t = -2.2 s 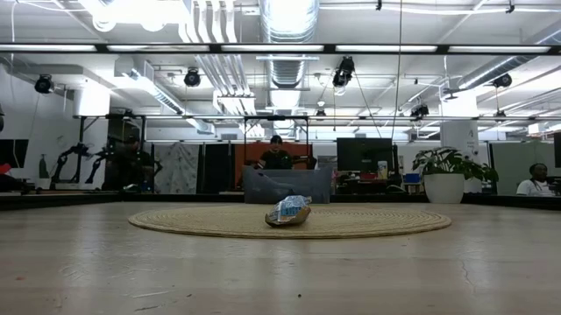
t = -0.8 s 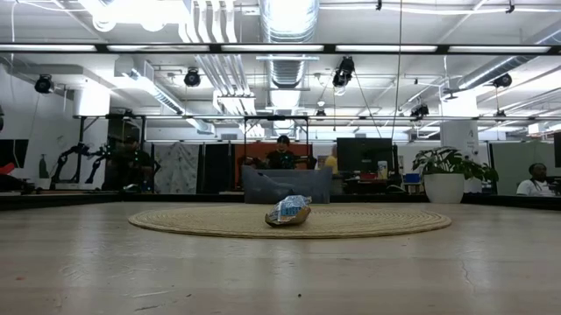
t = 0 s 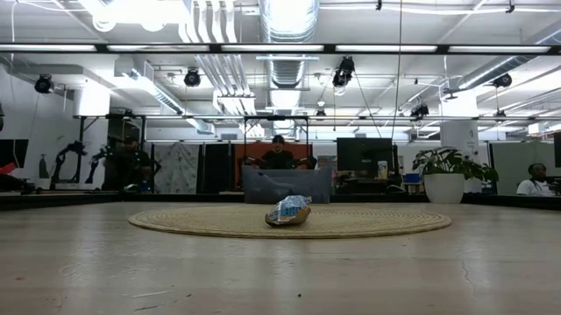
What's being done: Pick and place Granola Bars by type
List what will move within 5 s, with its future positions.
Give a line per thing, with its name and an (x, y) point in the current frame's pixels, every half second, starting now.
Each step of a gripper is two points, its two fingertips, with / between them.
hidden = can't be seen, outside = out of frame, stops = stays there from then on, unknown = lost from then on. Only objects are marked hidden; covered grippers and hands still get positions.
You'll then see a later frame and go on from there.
robot's left gripper: outside outside outside (291, 37)/(276, 28) (302, 109)/(289, 99) (298, 117)/(280, 109) (315, 103)/(282, 109) (301, 161)/(268, 173) (298, 177)/(266, 190) (314, 151)/(285, 161) (316, 166)/(286, 169)

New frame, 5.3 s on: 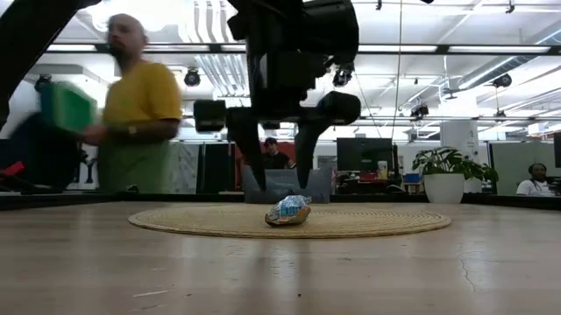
blue and tan wrapped granola bar: (288, 211) (288, 211) (295, 211) (318, 162) hidden hidden hidden hidden hidden hidden hidden
robot's left gripper: (298, 181)/(264, 183) (307, 193)/(273, 198) (303, 208)/(281, 213) (311, 175)/(303, 177) (297, 80)/(291, 82) outside outside outside stops

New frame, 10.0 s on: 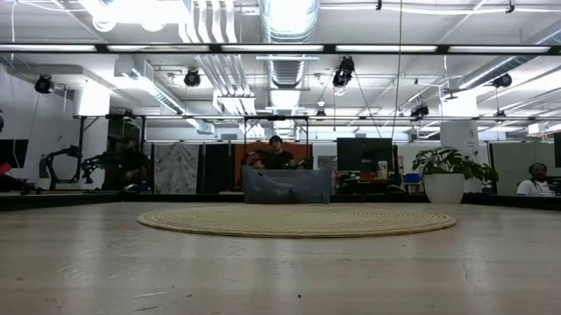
robot's left gripper: outside outside outside outside (189, 21)/(189, 21) (181, 36)/(181, 36) (171, 58)/(171, 58) (152, 57)/(152, 57) (144, 58)/(144, 58) (145, 67)/(145, 67) (140, 83)/(140, 83)
robot's right gripper: outside outside outside outside (380, 4)/(380, 4) (374, 47)/(374, 47) (379, 68)/(379, 68) (405, 72)/(405, 72) (426, 61)/(426, 61) (432, 56)/(432, 56) (434, 63)/(434, 63)

